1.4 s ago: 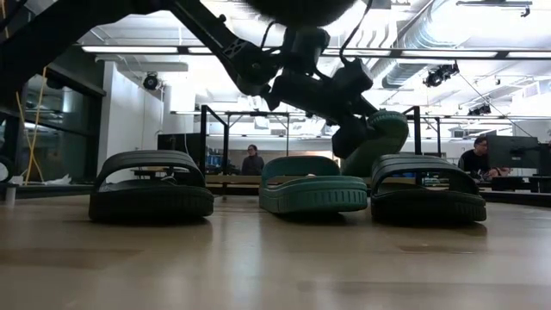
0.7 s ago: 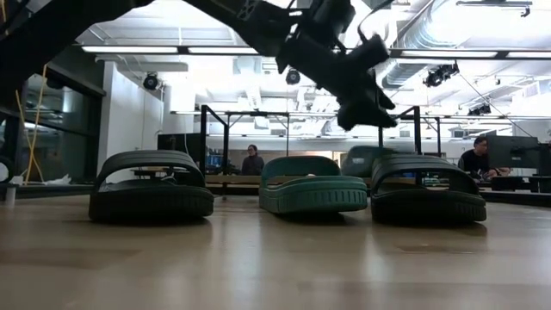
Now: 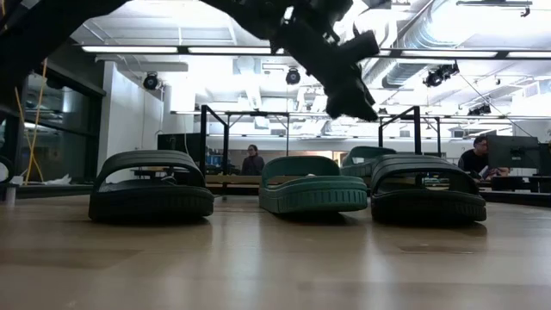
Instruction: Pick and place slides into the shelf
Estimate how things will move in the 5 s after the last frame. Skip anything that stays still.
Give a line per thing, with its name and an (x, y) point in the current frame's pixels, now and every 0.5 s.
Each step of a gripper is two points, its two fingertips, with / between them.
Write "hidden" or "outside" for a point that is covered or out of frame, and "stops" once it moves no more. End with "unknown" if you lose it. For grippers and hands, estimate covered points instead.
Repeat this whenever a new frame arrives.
robot's left gripper: (373, 103)/(374, 120) (340, 94)/(342, 103) (325, 67)/(327, 66) (309, 31)/(304, 17) (274, 50)/(272, 37) (251, 55)/(249, 43) stops
robot's right gripper: outside outside (374, 27)/(376, 29) (374, 68)/(377, 69) (359, 72)/(361, 74) (348, 120)/(351, 119) (337, 141)/(341, 139) (340, 141)/(345, 138) (337, 148)/(340, 145) (342, 155)/(345, 151) (345, 154)/(349, 150)

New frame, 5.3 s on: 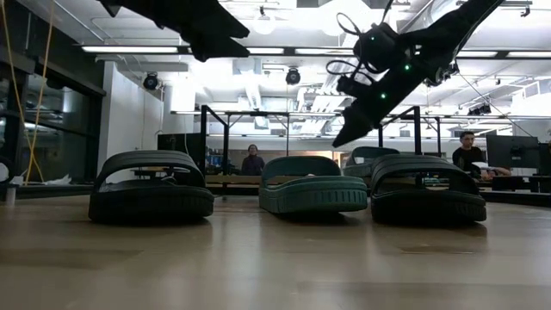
robot's left gripper: (249, 55)/(248, 39) (245, 62)/(246, 44) (243, 63)/(243, 39) (242, 53)/(235, 18) (245, 40)/(241, 11) (235, 34)/(224, 4) (206, 29)/(187, 1) (205, 35)/(189, 4) stops
robot's right gripper: (332, 147)/(336, 144) (320, 123)/(323, 123) (310, 61)/(311, 65) (316, 36)/(314, 40) (326, 35)/(324, 37) (328, 36)/(326, 37) (319, 74)/(316, 70) (299, 121)/(294, 106) (310, 146)/(307, 126) (312, 162)/(308, 141) (309, 164)/(307, 143)

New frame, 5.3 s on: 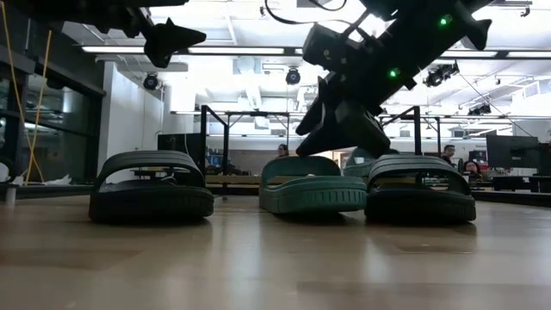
green slide sandal: (312, 186) (312, 186) (312, 186) (311, 185) (311, 184) (287, 140) (287, 111) (295, 85) (310, 106) (313, 117) (320, 127)
robot's left gripper: (205, 38)/(192, 5) (206, 37)/(192, 5) (206, 38)/(192, 5) (206, 38)/(192, 5) (206, 38)/(192, 5) (205, 38)/(192, 6) (205, 38)/(191, 6) (203, 28)/outside (195, 15)/outside (194, 20)/outside (194, 22)/outside
robot's right gripper: (297, 152)/(296, 134) (296, 171)/(296, 151) (295, 173)/(297, 154) (294, 169)/(295, 163) (294, 165)/(294, 165) (277, 131)/(277, 131) (283, 110)/(283, 110) (277, 77)/(277, 77) (311, 104)/(311, 104) (310, 112)/(310, 112) (319, 128)/(319, 128)

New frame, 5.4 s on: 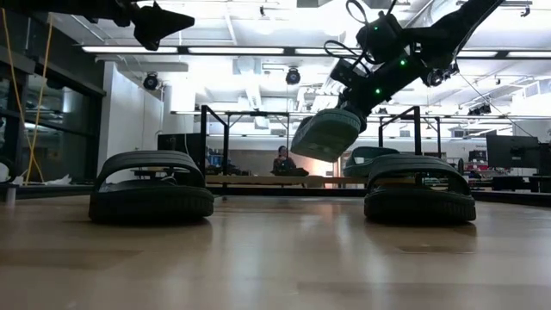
green slide sandal: (325, 135) (324, 149) (327, 158) (328, 159) (328, 159) (327, 159) (330, 161) (333, 162) stops
robot's right gripper: (319, 127)/(319, 127) (317, 142)/(317, 142) (323, 149)/(323, 148) (325, 150)/(325, 150) (323, 150)/(324, 145) (323, 145)/(324, 137) (336, 145)/(337, 136) (334, 146)/(335, 137) (325, 122)/(328, 115) (317, 90)/(319, 85) (322, 74)/(325, 77)

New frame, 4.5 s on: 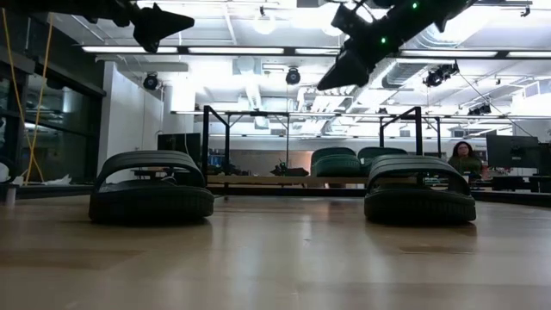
robot's left gripper: (194, 23)/outside (193, 21)/outside (193, 23)/outside (201, 41)/(189, 12) (200, 38)/(187, 7) stops
robot's right gripper: (317, 90)/(319, 85) (322, 74)/(325, 77) (355, 101)/(355, 108) (368, 97)/(365, 105) (370, 105)/(366, 112) (385, 116)/(380, 126) (405, 134)/(398, 146) (412, 136)/(405, 150) (406, 146)/(402, 158) (410, 172)/(405, 185) (409, 162)/(404, 177)

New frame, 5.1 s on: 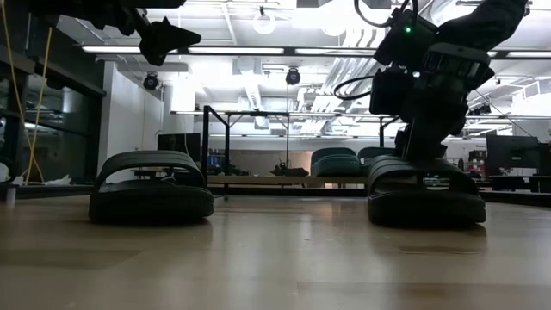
black slide sandal: (425, 192) (425, 190) (405, 183) (362, 155) (321, 105) (285, 54) (277, 42) (260, 53) (259, 49) stops
robot's left gripper: (200, 39)/(186, 8) (200, 39)/(186, 9) (198, 40)/(178, 16) (208, 45)/(194, 48) (209, 40)/(199, 60) (206, 39)/(197, 66) (222, 8)/(214, 49) (238, 10)/(229, 55) (238, 13)/(231, 48) (236, 27)/(234, 33) (232, 29)/(231, 34)
robot's right gripper: (409, 163)/(404, 176) (409, 167)/(408, 168) (394, 152)/(394, 152) (366, 123)/(366, 123) (326, 90)/(326, 90) (295, 28)/(295, 28) (286, 8)/(286, 8) (272, 26)/(272, 26) (269, 20)/(269, 20) stops

